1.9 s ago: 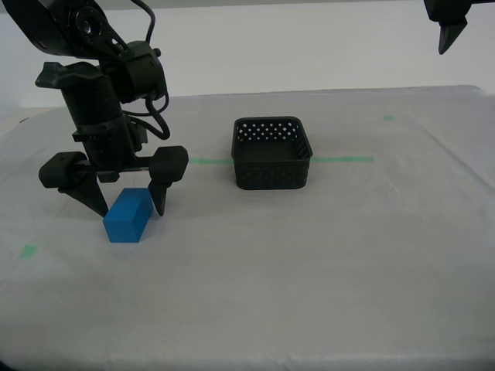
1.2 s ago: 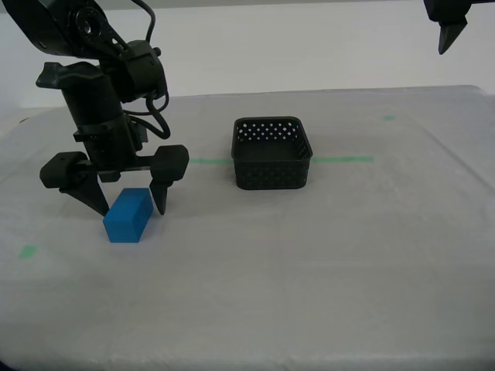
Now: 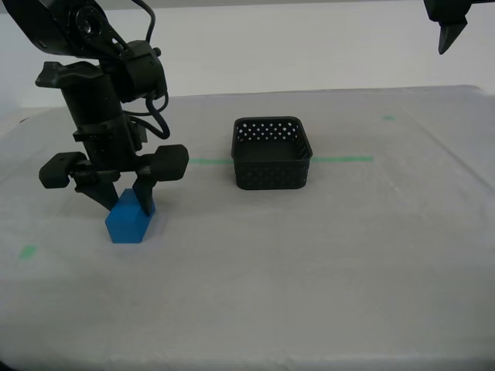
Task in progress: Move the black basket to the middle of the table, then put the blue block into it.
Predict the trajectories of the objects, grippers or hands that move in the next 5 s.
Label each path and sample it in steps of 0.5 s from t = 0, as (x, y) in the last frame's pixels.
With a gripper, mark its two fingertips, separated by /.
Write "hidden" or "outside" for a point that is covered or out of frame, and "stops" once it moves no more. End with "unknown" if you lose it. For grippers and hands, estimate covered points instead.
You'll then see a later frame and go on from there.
blue block: (130, 216) (127, 190) (146, 145) (177, 116) (233, 107) (260, 113) (262, 122) (259, 149) stops
left gripper: (117, 214)/(148, 214) (113, 189)/(147, 190) (133, 144)/(165, 146) (164, 115)/(194, 116) (221, 107)/(247, 107) (249, 114)/(274, 113) (249, 116)/(277, 115) (242, 116)/(283, 115) (233, 105)/(281, 104) (206, 77)/(255, 80) (169, 44)/(220, 50)

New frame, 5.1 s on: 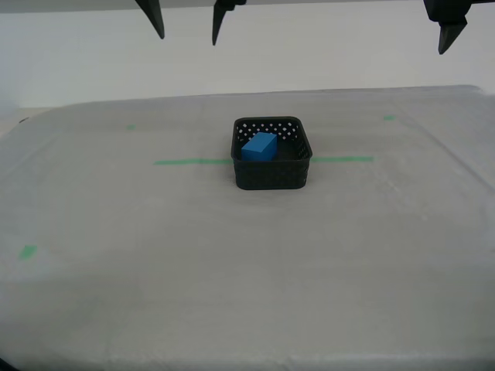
left gripper: (162, 39)/(213, 45) (120, 49)/(174, 52) (75, 68)/(131, 68) (76, 68)/(131, 66) (82, 70)/(136, 66) stops

